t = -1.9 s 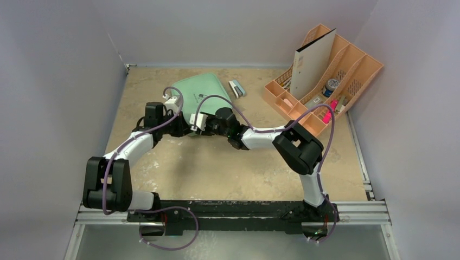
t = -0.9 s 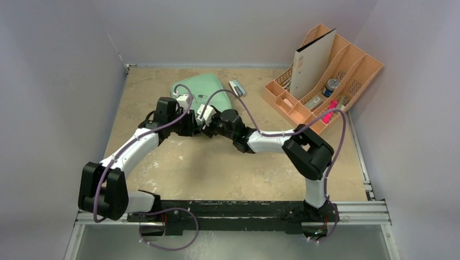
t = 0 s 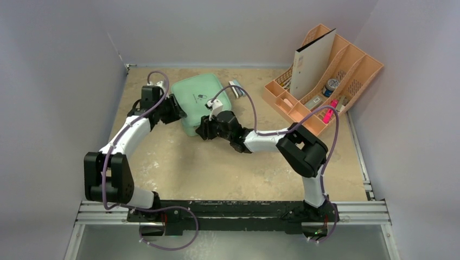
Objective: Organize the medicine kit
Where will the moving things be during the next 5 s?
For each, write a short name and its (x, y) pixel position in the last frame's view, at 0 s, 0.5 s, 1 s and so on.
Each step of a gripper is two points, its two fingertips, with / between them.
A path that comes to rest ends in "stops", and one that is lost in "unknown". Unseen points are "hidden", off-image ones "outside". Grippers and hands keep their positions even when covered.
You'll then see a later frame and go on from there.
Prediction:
mint green zippered medicine case: (202, 103) (202, 103) (202, 103) (203, 103) (203, 103) (204, 103) (201, 104) (195, 108) (190, 114) stops
robot's left gripper: (180, 117)/(186, 115) (183, 120)/(187, 118) (183, 120)/(187, 118) (184, 120)/(187, 119) (185, 121)/(187, 120) (185, 121)/(187, 120) (174, 118)/(180, 115) (162, 127)/(167, 121) (168, 134)/(171, 128) (173, 135)/(175, 130) (173, 132)/(174, 131)
robot's right gripper: (196, 131)/(201, 127) (192, 131)/(198, 129) (191, 129)/(194, 127) (194, 128)/(194, 128) (201, 127)/(201, 127) (213, 122)/(213, 122) (211, 122)/(211, 122) (188, 132)/(188, 132) (180, 138)/(180, 138) (181, 138)/(181, 138) (192, 140)/(192, 140)

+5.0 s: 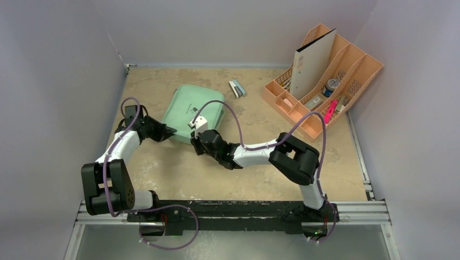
mint green zippered medicine case: (193, 115) (190, 116) (189, 115) (189, 113) (185, 111) (179, 115) (176, 117) stops
robot's left gripper: (173, 132)/(173, 131) (168, 132)/(169, 131) (167, 132)/(168, 131) (161, 120)/(162, 118) (147, 113)/(155, 104) (156, 134)/(161, 123) (161, 142)/(165, 130) (161, 142)/(164, 132) (155, 141)/(158, 133) (152, 141)/(156, 134) (150, 140)/(154, 133)
robot's right gripper: (193, 140)/(193, 140) (208, 139)/(208, 139) (214, 129)/(214, 129) (212, 124)/(212, 124) (198, 126)/(198, 126) (180, 136)/(180, 136) (174, 141)/(174, 141) (175, 142)/(175, 142) (177, 141)/(177, 141) (191, 138)/(191, 138) (208, 130)/(208, 130)

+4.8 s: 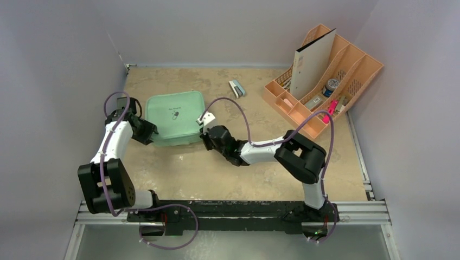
mint green zippered medicine case: (175, 119) (177, 116) (176, 116) (172, 120) (170, 124) stops
robot's left gripper: (151, 141)/(155, 134) (150, 139)/(154, 132) (141, 119)/(149, 108) (154, 138)/(159, 127) (161, 148)/(165, 136) (165, 153)/(168, 145) (166, 149)/(166, 148) (165, 149)/(166, 148) (164, 150)/(165, 148) stops
robot's right gripper: (203, 135)/(203, 135) (207, 129)/(207, 129) (203, 128)/(203, 128) (185, 144)/(185, 144) (176, 153)/(176, 153) (176, 154)/(176, 154) (177, 153)/(177, 153) (188, 144)/(188, 143) (203, 125)/(203, 125) (204, 116)/(204, 116) (202, 112)/(202, 111)

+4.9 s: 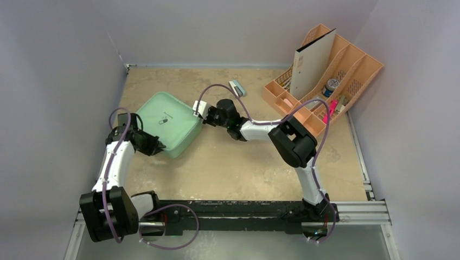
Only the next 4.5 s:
mint green zippered medicine case: (168, 124) (166, 122) (170, 121) (180, 123) (180, 123) (187, 123) (193, 124) stops
robot's left gripper: (162, 149)/(162, 147) (161, 146)/(162, 145) (158, 144)/(159, 143) (161, 143)/(162, 142) (161, 144)/(162, 143) (174, 143)/(175, 142) (167, 140)/(175, 133) (170, 110)/(185, 107) (173, 112)/(188, 113) (172, 109)/(187, 109)
robot's right gripper: (203, 113)/(203, 113) (199, 108)/(199, 108) (202, 111)/(202, 111) (217, 124)/(217, 124) (215, 121)/(215, 121) (227, 119)/(227, 119) (237, 116)/(245, 103) (246, 116)/(266, 107) (262, 113)/(285, 114) (265, 117)/(287, 119)

